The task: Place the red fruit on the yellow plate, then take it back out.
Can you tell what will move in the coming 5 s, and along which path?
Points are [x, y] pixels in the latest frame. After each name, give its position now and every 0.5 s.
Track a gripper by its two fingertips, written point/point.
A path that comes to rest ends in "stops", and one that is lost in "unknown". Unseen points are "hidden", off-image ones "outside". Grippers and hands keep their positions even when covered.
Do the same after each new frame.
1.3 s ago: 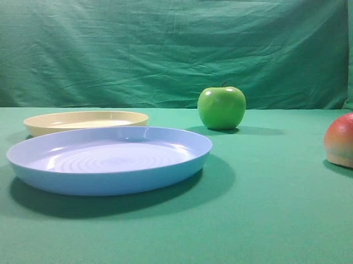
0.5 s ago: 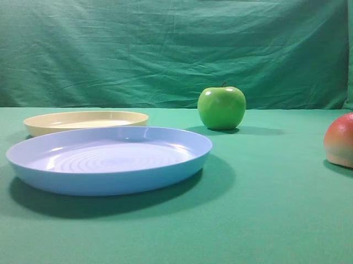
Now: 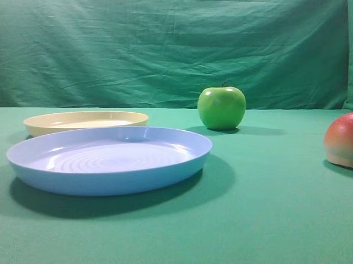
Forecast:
red and yellow fruit: [352, 140] [352, 140] [352, 140] [352, 140] [352, 140] [352, 140] [352, 140] [352, 140] [352, 140] hidden [318, 82]
black robot gripper: outside outside outside outside outside outside outside outside [333, 136]/[352, 127] [338, 158]/[352, 147] [311, 117]/[337, 108]

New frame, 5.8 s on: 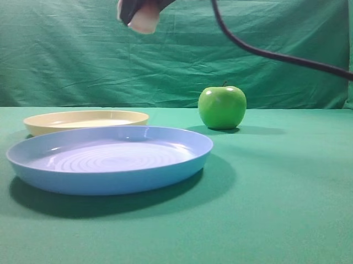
red and yellow fruit: [139, 14] [99, 90] [94, 108] [93, 114] stops
black robot gripper: [125, 24]/[150, 14] [86, 99]/[113, 91] [75, 92]/[115, 88] outside outside outside outside outside outside outside outside

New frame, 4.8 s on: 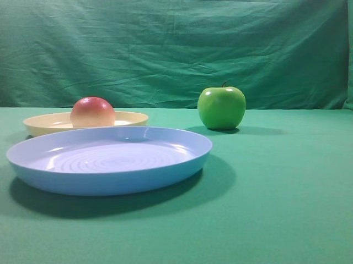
black robot gripper: outside outside outside outside outside outside outside [137, 32]/[145, 32] [112, 62]/[119, 62] [96, 86]/[115, 86] [85, 107]/[119, 106]

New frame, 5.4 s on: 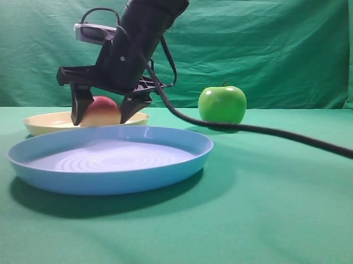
red and yellow fruit: [99, 114] [116, 77] hidden hidden [349, 97] [352, 126] [352, 143] stops
black robot gripper: [76, 124]/[122, 123] [102, 89]/[132, 81] outside outside [344, 122]/[352, 112] [347, 144]/[352, 134] [336, 137]/[352, 131] outside outside outside outside

